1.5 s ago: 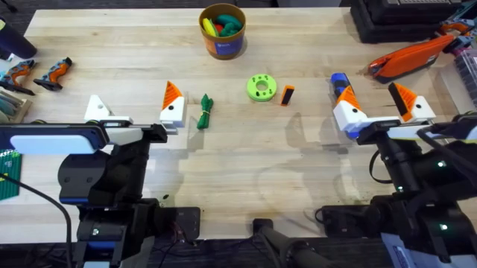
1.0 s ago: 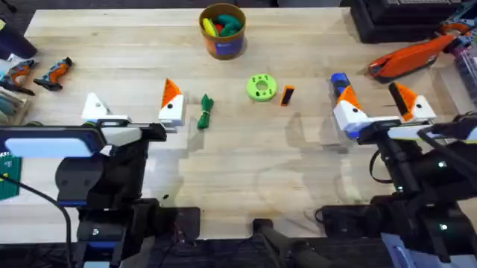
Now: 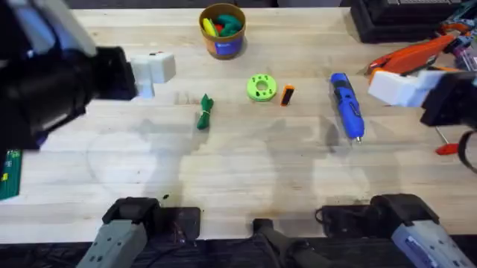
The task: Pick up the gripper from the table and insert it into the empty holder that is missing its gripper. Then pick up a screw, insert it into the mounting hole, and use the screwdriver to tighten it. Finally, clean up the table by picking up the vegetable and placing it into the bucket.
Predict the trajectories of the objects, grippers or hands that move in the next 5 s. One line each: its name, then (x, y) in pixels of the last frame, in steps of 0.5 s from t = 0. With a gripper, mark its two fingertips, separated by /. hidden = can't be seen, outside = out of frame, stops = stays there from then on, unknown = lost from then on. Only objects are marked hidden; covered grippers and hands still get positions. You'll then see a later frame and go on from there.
green toy vegetable bundle: (205, 112) (205, 112) (205, 112) (205, 112) (205, 112) (205, 112) (197, 111) (193, 110) stops
left gripper: (75, 74)/(159, 67) (93, 77)/(169, 72) (112, 80)/(179, 77) (165, 97)/(221, 98) (170, 109)/(221, 112) (186, 112)/(212, 115) (190, 109)/(202, 111) (171, 93)/(179, 94) (152, 83)/(160, 84) (128, 82)/(178, 85) (116, 83)/(192, 88)
right gripper: (376, 71)/(458, 71) (372, 79)/(449, 79) (367, 88)/(440, 88) stops

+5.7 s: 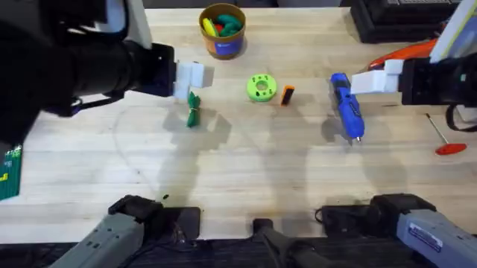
left gripper: (113, 79)/(190, 83) (96, 52)/(183, 59) (97, 57)/(182, 61) (101, 71)/(183, 69) (114, 84)/(190, 82) (160, 95)/(222, 114) (192, 106)/(242, 150) (202, 112)/(247, 169) stops
right gripper: (367, 88)/(440, 88) (367, 88)/(440, 88) (367, 88)/(440, 88) (367, 88)/(440, 88) (367, 88)/(440, 88) (367, 88)/(440, 88) (367, 88)/(440, 88) (367, 88)/(440, 88) (367, 88)/(440, 88) (367, 88)/(440, 88) (362, 88)/(429, 89)

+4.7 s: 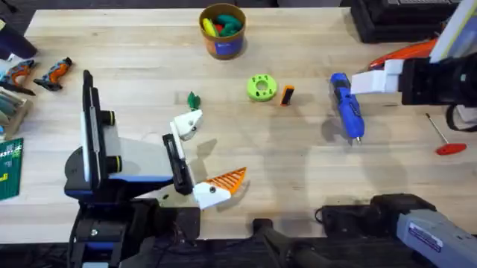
orange gripper fingertip part: (287, 95) (287, 95) (287, 95) (287, 95) (287, 95) (287, 95) (287, 95) (287, 95) (287, 96) (287, 97) (301, 79)
right gripper: (367, 88)/(440, 88) (358, 88)/(422, 90) (350, 87)/(404, 92) (335, 87)/(383, 94) (310, 85)/(356, 93) (285, 84)/(329, 92) (275, 86)/(315, 95) (271, 89)/(307, 97) (275, 92)/(300, 98) (282, 95)/(293, 98) (298, 78)/(306, 80)

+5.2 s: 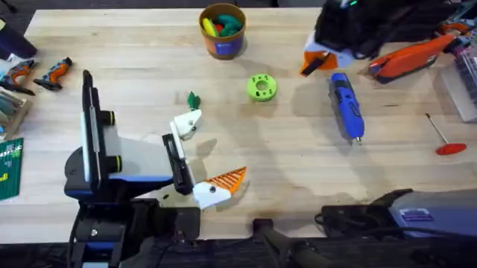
orange gripper fingertip part: (311, 66) (291, 62) (271, 58) (257, 68) (244, 111) (227, 130) (224, 132) (221, 133) (218, 132) (217, 129) (215, 128)
right gripper: (307, 65)/(316, 69) (290, 62)/(297, 68) (273, 59)/(278, 68) (263, 70)/(266, 80) (254, 108)/(257, 116) (236, 125)/(242, 134) (233, 126)/(238, 135) (229, 127)/(235, 136) (227, 127)/(232, 136) (225, 123)/(230, 133) (223, 123)/(228, 133)

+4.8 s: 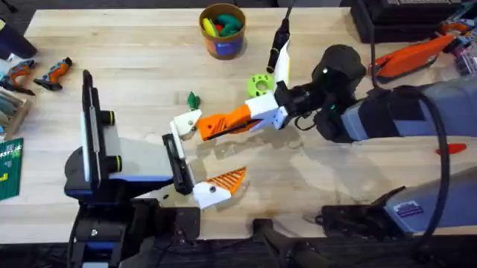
orange gripper fingertip part: (216, 127) (214, 130) (212, 129) (207, 126) (202, 123) stops
left gripper: (201, 110)/(246, 167) (200, 109)/(246, 166) (200, 109)/(246, 165) (199, 109)/(246, 164) (199, 108)/(245, 163) (198, 107)/(245, 162) (220, 117)/(246, 163) (226, 120)/(246, 164) stops
right gripper: (224, 121)/(230, 132) (221, 124)/(227, 135) (220, 124)/(225, 134) (214, 120)/(220, 131) (208, 117)/(214, 127) (204, 116)/(210, 127) (199, 110)/(210, 130) (216, 101)/(234, 115) (240, 91)/(265, 94) (257, 85)/(287, 79) (252, 92)/(277, 85)

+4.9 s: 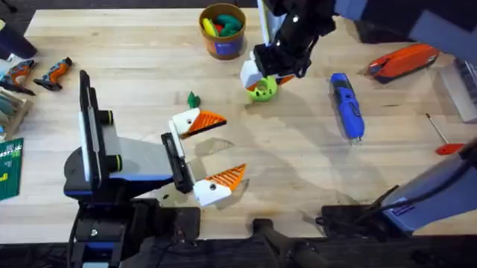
small black screw: (259, 93) (259, 93) (259, 93) (259, 93) (259, 93) (259, 94) (259, 94) (259, 95) (258, 72) hidden hidden
right gripper: (252, 92)/(278, 84) (251, 94)/(273, 87) (250, 98)/(269, 91) (250, 99)/(268, 93) (252, 98)/(266, 93) (255, 97)/(264, 94) (257, 96)/(262, 94) (257, 96)/(262, 94) (256, 71)/(261, 70) (243, 70)/(249, 69) (223, 94)/(229, 95)

